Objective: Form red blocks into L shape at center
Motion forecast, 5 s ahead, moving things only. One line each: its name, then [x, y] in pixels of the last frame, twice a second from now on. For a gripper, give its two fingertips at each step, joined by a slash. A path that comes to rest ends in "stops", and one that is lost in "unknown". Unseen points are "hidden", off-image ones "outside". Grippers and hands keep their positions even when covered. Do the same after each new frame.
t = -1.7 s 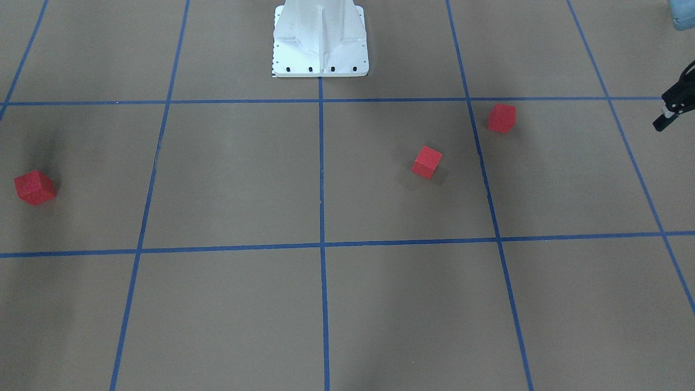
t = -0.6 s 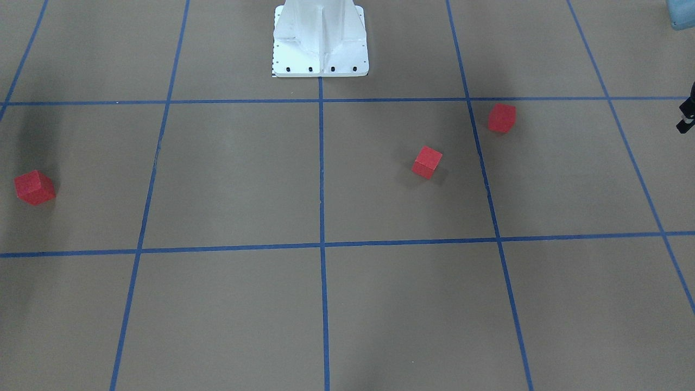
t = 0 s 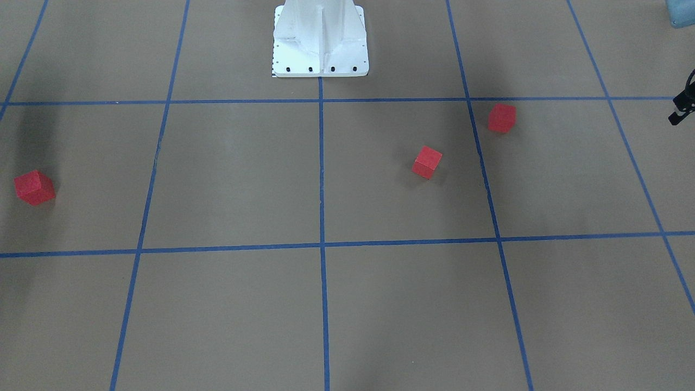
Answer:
red block: [35, 188] [35, 188] [35, 188] [35, 188] [36, 188] [78, 187] [161, 186] [244, 184] [300, 181] [315, 176] [321, 174]
robot's right gripper: outside outside [42, 177]/outside [47, 176]/[4, 187] [52, 178]/[11, 188] [60, 186]/[36, 193] [128, 196]/[104, 198] [257, 190]/[234, 189] [318, 181]/[297, 180] [330, 177]/[309, 176] [332, 175]/[312, 174]

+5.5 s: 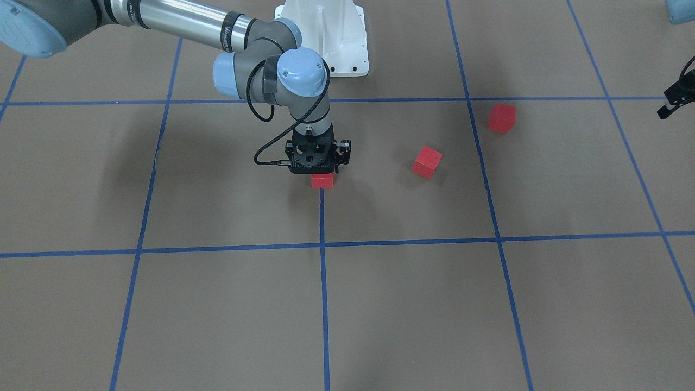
red block: [427, 162] [427, 162] [427, 162] [427, 162] [427, 162] [427, 162] [427, 162] [428, 160] [428, 159] [420, 161] [385, 173]
robot's left gripper: outside/[662, 117] [675, 124]/[638, 118] [590, 138]/[557, 137] [491, 151]/[455, 149] [463, 147]/[426, 142] [455, 154]/[420, 141] [447, 163]/[414, 149] [443, 169]/[411, 155] [438, 169]/[416, 159] [438, 161]/[417, 155] [394, 186]/[370, 183]
robot's right gripper: [335, 173]/[311, 173] [338, 170]/[301, 173] [269, 172]/[229, 175] [201, 179]/[160, 182] [193, 180]/[152, 183] [192, 182]/[151, 184] [191, 183]/[150, 186] [190, 184]/[149, 187] [190, 185]/[149, 187] [188, 186]/[147, 188] [166, 192]/[123, 195]

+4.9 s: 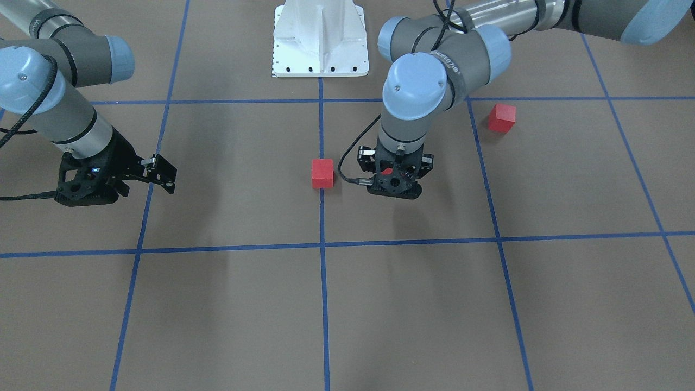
red block: [392, 171] [351, 186] [322, 196] [318, 192] [317, 190] [321, 189] [323, 189] [321, 187] [323, 185] stops
robot's left gripper: [404, 179]/[381, 176] [351, 210]/[327, 209] [331, 199]/[309, 199] [329, 196]/[307, 196] [333, 196]/[311, 196] [337, 195]/[316, 196] [336, 193]/[314, 194] [334, 191]/[313, 192] [340, 188]/[318, 189] stops
robot's right gripper: [172, 191]/[130, 193] [149, 194]/[106, 199] stops

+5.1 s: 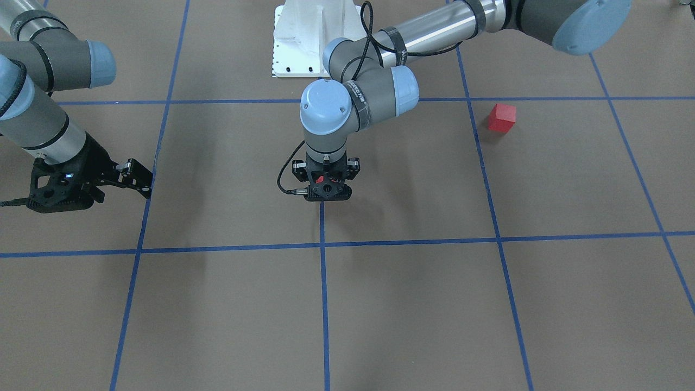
robot's left gripper: [337, 184]/[316, 185] [337, 183]/[315, 184] [341, 181]/[308, 181] [350, 175]/[312, 174] [420, 159]/[384, 154] [498, 137]/[462, 129] [528, 124]/[492, 118] [530, 128]/[496, 124] [520, 128]/[487, 121] [510, 122]/[478, 113] [512, 121]/[482, 113]

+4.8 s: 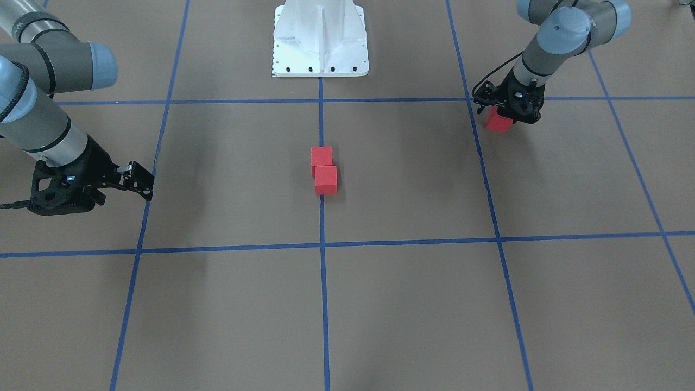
red block: [500, 118] [503, 117] [492, 121] [451, 136] [409, 151] [375, 164] [364, 167] [357, 171] [352, 175] stops
robot's left gripper: [511, 122]/[480, 113] [510, 121]/[486, 114] [518, 122]/[498, 119] [488, 145]/[470, 153] [423, 160]/[415, 177] [369, 156]/[368, 176] [358, 159]/[359, 178] [353, 163]/[354, 182] [348, 168]/[349, 187] stops
robot's right gripper: [150, 198]/[106, 202] [150, 198]/[106, 202] [149, 197]/[105, 201] [147, 198]/[103, 202] [142, 200]/[98, 203] [139, 201]/[94, 204] stops

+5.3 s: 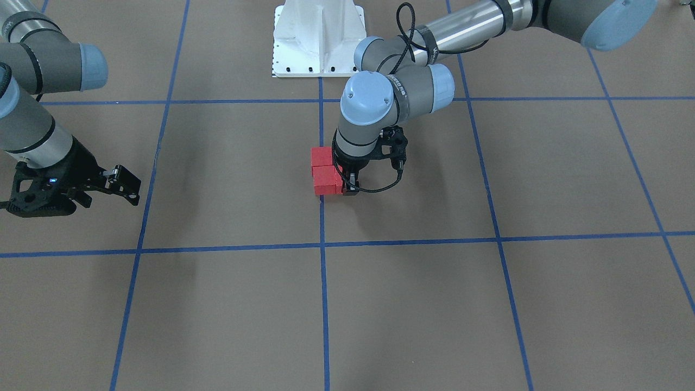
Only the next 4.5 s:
robot's left gripper: [345, 171]/[346, 191] [344, 171]/[345, 190] [344, 170]/[345, 190] [344, 170]/[345, 189] [343, 169]/[344, 188] [342, 160]/[343, 193] [354, 152]/[354, 186] [416, 123]/[408, 153] [506, 128]/[485, 149] [629, 127]/[598, 134]
robot's right gripper: [136, 202]/[92, 204] [136, 202]/[92, 204] [137, 202]/[92, 204] [137, 202]/[92, 204] [136, 202]/[92, 204] [137, 202]/[92, 205] [136, 203]/[92, 205] [123, 206]/[78, 207] [65, 204]/[18, 207] outside

